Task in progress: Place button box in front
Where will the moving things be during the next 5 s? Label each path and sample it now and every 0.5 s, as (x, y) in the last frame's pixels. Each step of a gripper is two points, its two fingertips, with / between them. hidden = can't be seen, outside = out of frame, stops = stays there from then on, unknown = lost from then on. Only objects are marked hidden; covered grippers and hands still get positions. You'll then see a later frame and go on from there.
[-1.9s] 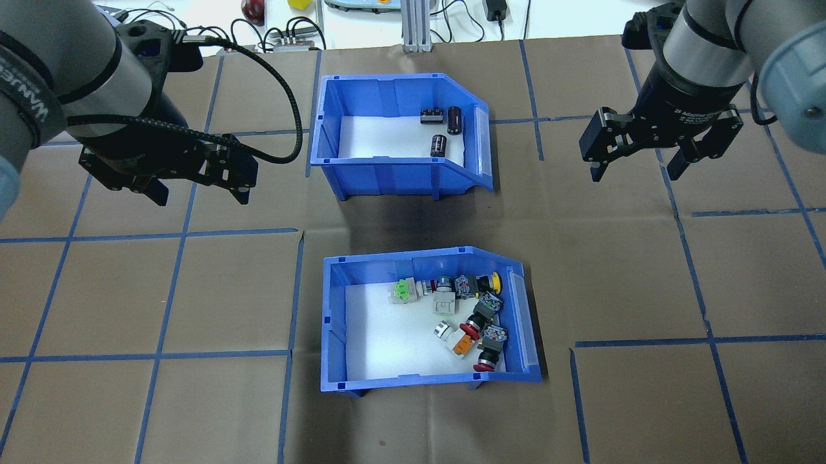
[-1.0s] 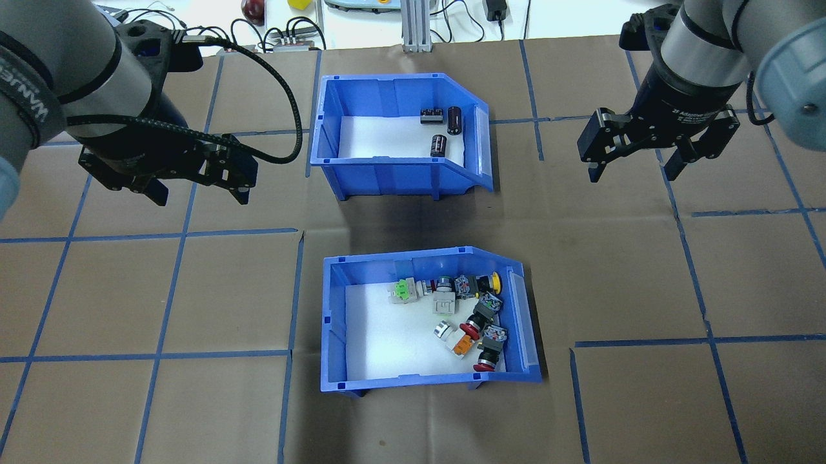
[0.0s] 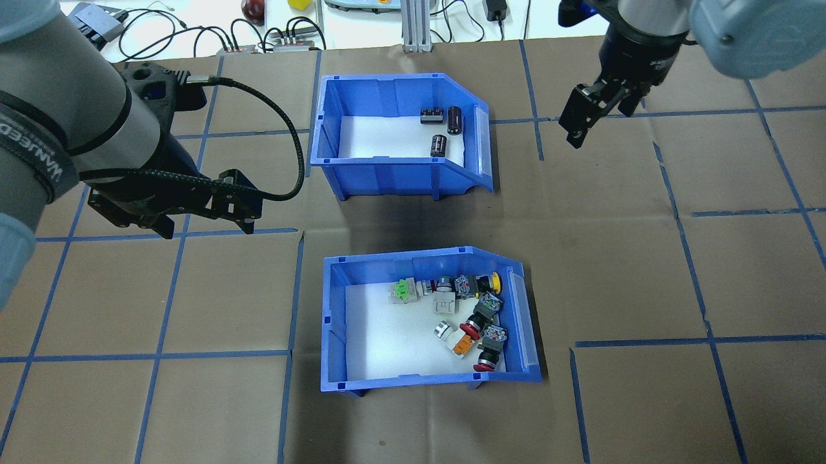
blue bin with colourful push buttons: (430, 320) (430, 320) (430, 320) (430, 320) (430, 320) (430, 320) (430, 320) (416, 301) (379, 253) (366, 200) (381, 145)
blue bin with black capacitors: (401, 135) (401, 135) (401, 135) (401, 135) (401, 135) (401, 135) (399, 126) (424, 106) (493, 59) (558, 51) (625, 65)
robot's left gripper: (173, 231)/(247, 227) (201, 284)/(270, 256) (266, 361)/(318, 309) (345, 395)/(366, 330) (378, 408)/(382, 344) (392, 403)/(389, 342) (412, 375)/(412, 373) (411, 359)/(411, 359) (373, 314)/(373, 314) (345, 240)/(345, 240) (373, 182)/(373, 182)
robot's right gripper: (575, 144)/(624, 116) (485, 101)/(507, 61) (400, 113)/(407, 71) (380, 160)/(384, 121) (376, 180)/(380, 151) (373, 175)/(375, 163) (381, 161)/(382, 159) (410, 124)/(410, 121) (478, 91)/(478, 89) (554, 75)/(554, 73) (625, 99)/(624, 97)

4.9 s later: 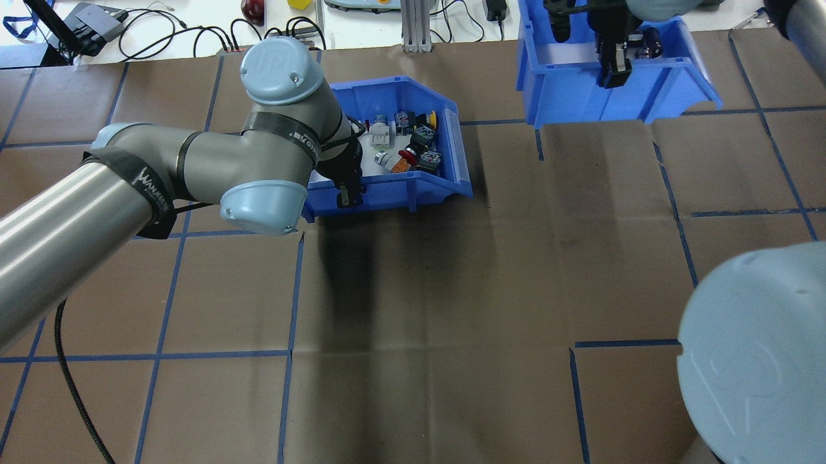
blue bin with colourful push buttons: (369, 148) (410, 138) (417, 141) stops
blue bin with black capacitors: (614, 53) (649, 93) (658, 130) (659, 147) (658, 172) (654, 200) (609, 224) (523, 260) (479, 282) (473, 295) (472, 297)
robot's left gripper: (360, 192)/(360, 192) (401, 176)/(401, 174) (409, 192)/(408, 149) (383, 192)/(394, 146) (303, 190)/(345, 149) (232, 176)/(295, 157) (190, 160)/(255, 165) (151, 170)/(218, 179) stops
robot's right gripper: (604, 87)/(603, 85) (655, 136)/(654, 133) (658, 176)/(657, 173) (658, 190)/(657, 187) (663, 222)/(661, 218) (656, 257)/(655, 252) (594, 284)/(594, 279) (500, 321)/(500, 315) (459, 346)/(459, 340) (457, 375)/(455, 322) (454, 377)/(453, 317)

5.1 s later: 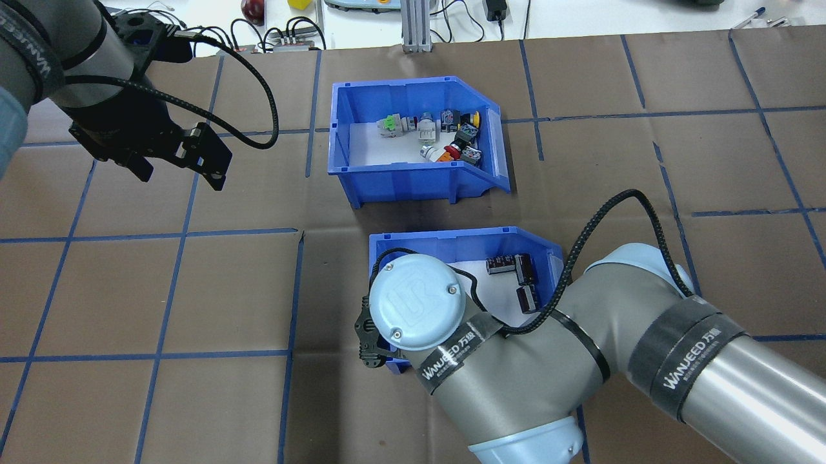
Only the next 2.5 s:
robot's right gripper: (453, 373)/(453, 312) (474, 319)/(482, 256) (543, 236)/(579, 187) (573, 191)/(643, 182) (575, 154)/(646, 157) (575, 152)/(645, 155)

